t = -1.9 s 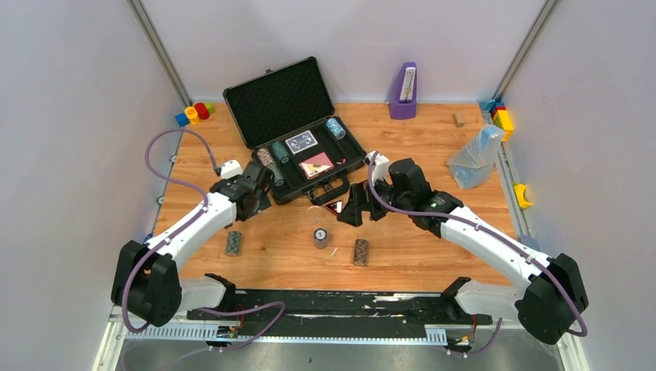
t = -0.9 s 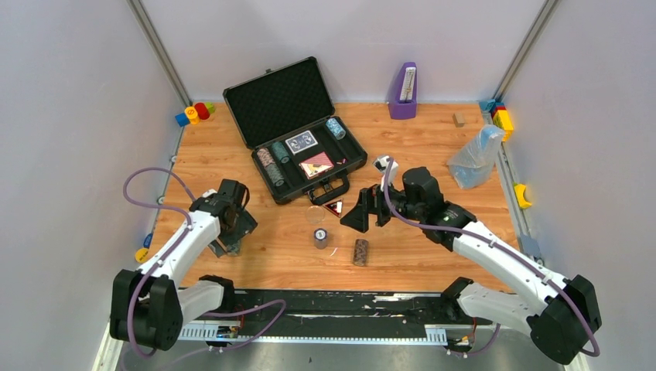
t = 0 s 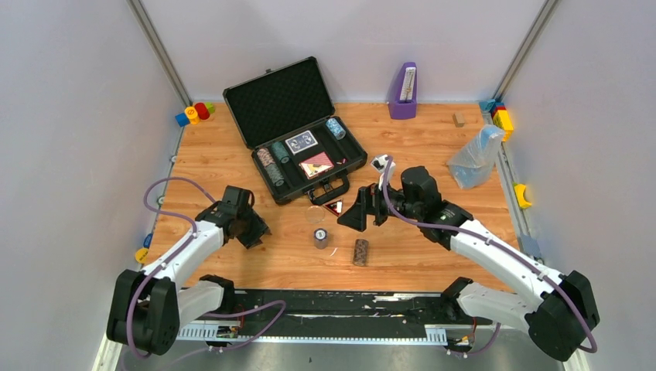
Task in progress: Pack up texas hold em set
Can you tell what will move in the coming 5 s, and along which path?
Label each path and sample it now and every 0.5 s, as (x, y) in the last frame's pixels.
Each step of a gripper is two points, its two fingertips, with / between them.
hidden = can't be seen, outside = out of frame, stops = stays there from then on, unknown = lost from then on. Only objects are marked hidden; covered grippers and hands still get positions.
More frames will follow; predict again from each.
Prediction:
green chip stack: hidden (261, 203) (262, 204) (266, 197) (275, 175) (285, 172) (291, 170) stops
robot's left gripper: (260, 241)/(270, 232) (242, 223)/(262, 206) (252, 207)/(265, 195) (255, 204)/(262, 197) (270, 174)/(277, 168) (286, 168)/(293, 162) (278, 163)/(298, 150) (280, 168)/(302, 164) (277, 193)/(298, 194) (272, 191)/(293, 194) (271, 193)/(292, 195)
robot's right gripper: (338, 220)/(355, 209) (337, 220)/(354, 210) (338, 218)/(357, 209) (337, 218)/(356, 208) (337, 215)/(356, 206) (338, 214)/(358, 205) (338, 213)/(358, 204) (324, 254)/(342, 235) (319, 255)/(338, 234) (312, 240)/(322, 228) (321, 237)/(330, 230)

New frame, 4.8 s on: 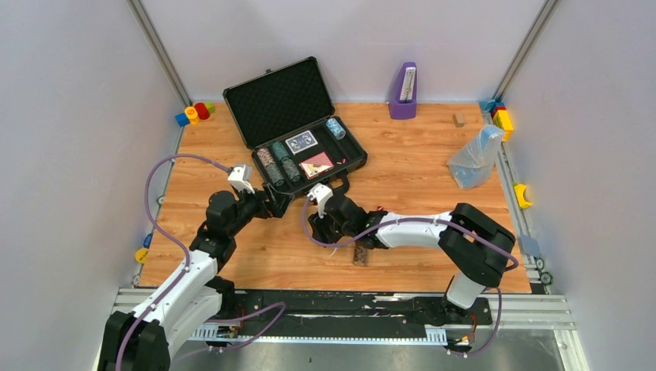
purple chip stack: hidden (340, 244) (328, 236) (323, 238) hidden hidden hidden hidden (346, 142) stops
robot's left gripper: (271, 192)/(292, 194) (270, 193)/(292, 194) (272, 194)/(293, 196) (272, 194)/(293, 196) (271, 193)/(293, 195) (271, 193)/(293, 195) (270, 193)/(292, 195) (268, 194)/(290, 194) (254, 189)/(272, 181) (262, 192)/(270, 185) (266, 192)/(271, 188)
robot's right gripper: (315, 235)/(323, 227) (330, 243)/(339, 238) (322, 242)/(341, 234) (320, 240)/(336, 231) (322, 231)/(331, 227) (348, 158)/(358, 154) (349, 146)/(358, 141) (342, 142)/(359, 133) (364, 127)/(385, 128) (347, 148)/(361, 151) (347, 156)/(361, 156)

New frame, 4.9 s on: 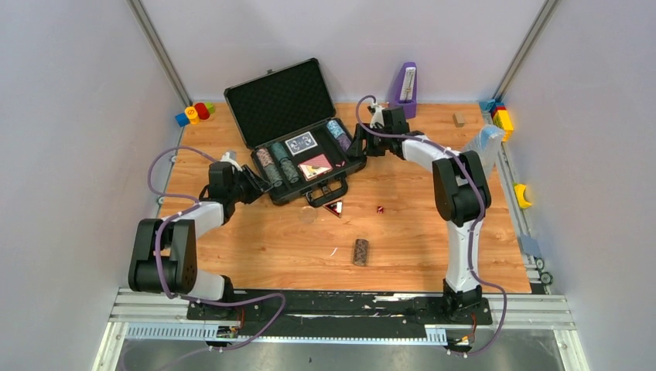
black poker case: (295, 134) (297, 140) (300, 149) stops
green chip stack: (290, 171) (284, 177) (288, 188) stops
purple chip stack: (345, 143) (344, 156) (350, 167) stops
clear round dealer button: (309, 214) (301, 224) (297, 235) (297, 235) hidden hidden hidden hidden hidden hidden hidden
red and black triangular button: (334, 208) (336, 215) (341, 225) stops
robot's left gripper: (267, 189)/(272, 185) (262, 199)/(267, 195) (264, 211)/(271, 208) (265, 220)/(289, 216) (273, 230)/(300, 231) (281, 221)/(307, 225) (274, 217)/(299, 222) stops
robot's right gripper: (347, 153)/(361, 153) (347, 168)/(360, 167) (349, 195)/(368, 192) (363, 209)/(380, 207) (365, 204)/(381, 203) (350, 224)/(378, 221) (349, 257)/(378, 259) (353, 268)/(370, 269) (350, 263)/(368, 264) (354, 251)/(373, 253) (352, 238)/(364, 238)

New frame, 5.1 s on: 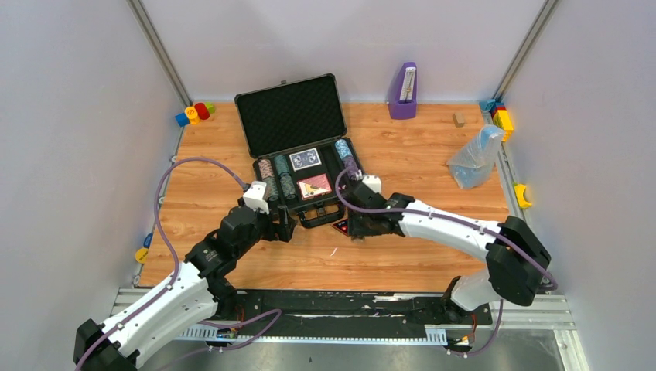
robot's left gripper: (271, 214)/(296, 220) (271, 214)/(296, 219) (270, 213)/(295, 219) (269, 213)/(295, 219) (269, 213)/(294, 218) (268, 213)/(294, 218) (269, 214)/(295, 219) (278, 220)/(304, 228) (282, 226)/(308, 233) (286, 232)/(311, 237) (291, 230)/(310, 234)
robot's right gripper: (352, 230)/(364, 230) (345, 176)/(357, 174) (321, 163)/(331, 160) (328, 155)/(338, 152) (322, 150)/(338, 145) (329, 142)/(357, 134) (360, 192)/(388, 188) (363, 209)/(390, 205) (360, 212)/(386, 207) (355, 215)/(379, 209) (358, 207)/(383, 203)

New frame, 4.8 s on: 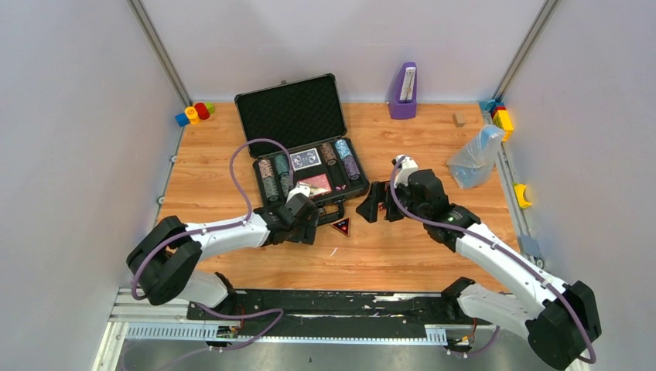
clear round dealer button: hidden hidden hidden hidden (290, 168) (291, 174) (290, 185) stops
robot's left gripper: (286, 231)/(310, 236) (294, 233)/(311, 236) (292, 222)/(309, 225) (284, 176)/(302, 178) (284, 164)/(300, 165) (278, 162)/(304, 162) (262, 180)/(289, 181) (257, 188)/(283, 190) stops
robot's right gripper: (357, 209)/(382, 204) (360, 208)/(386, 204) (362, 205)/(388, 203) (364, 203)/(390, 202) (364, 203)/(391, 203) (364, 208)/(391, 208) (373, 208)/(393, 209) (375, 209)/(389, 209) (380, 205)/(385, 206) (379, 188)/(384, 188) (361, 177)/(365, 177)

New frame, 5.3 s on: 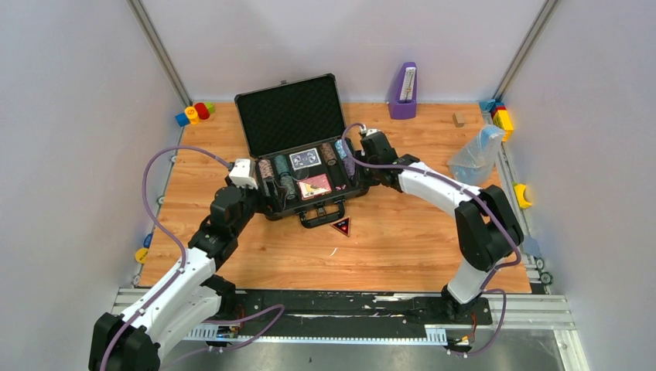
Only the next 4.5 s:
red and black triangular button: (341, 225) (341, 225) (341, 225) (341, 225) hidden hidden hidden hidden hidden (319, 177)
robot's left gripper: (259, 185)/(285, 187) (260, 186)/(286, 188) (251, 187)/(277, 186) (246, 190)/(273, 188) (246, 191)/(273, 189) stops
robot's right gripper: (356, 180)/(360, 180) (340, 186)/(367, 182) (332, 221)/(361, 215) (331, 229)/(360, 224) (330, 224)/(358, 220) (338, 224)/(357, 222) (343, 208)/(362, 206) (330, 163)/(350, 162) (306, 166)/(333, 160) (343, 124)/(364, 127)

